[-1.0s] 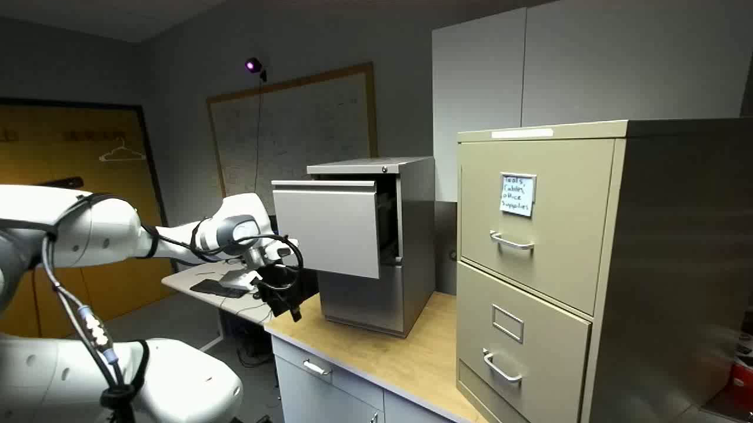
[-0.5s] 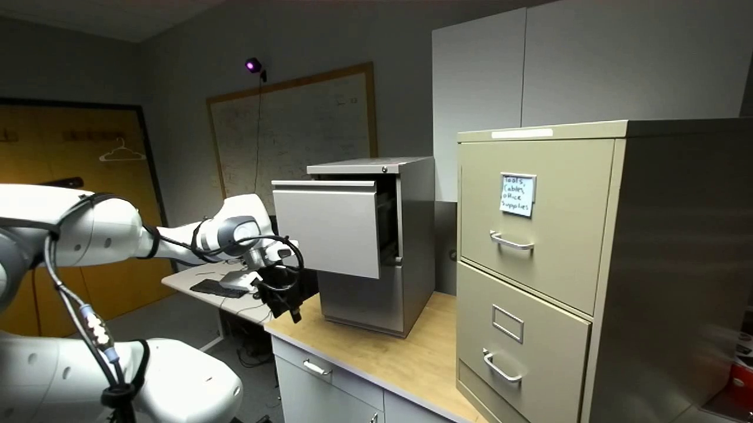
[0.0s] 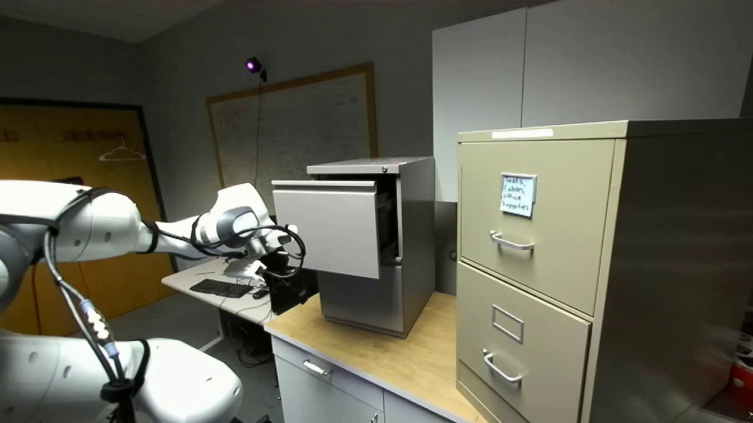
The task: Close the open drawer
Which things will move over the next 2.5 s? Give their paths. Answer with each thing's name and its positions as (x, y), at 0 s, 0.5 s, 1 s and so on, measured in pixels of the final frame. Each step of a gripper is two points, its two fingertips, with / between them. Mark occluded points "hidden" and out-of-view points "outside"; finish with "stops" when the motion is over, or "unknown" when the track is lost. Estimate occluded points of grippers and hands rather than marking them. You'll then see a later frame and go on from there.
gripper: (304, 301)/(286, 298) (312, 258)/(296, 257) (300, 225)/(296, 225) (289, 194)/(288, 194) (294, 186)/(293, 186) (312, 184)/(312, 184)

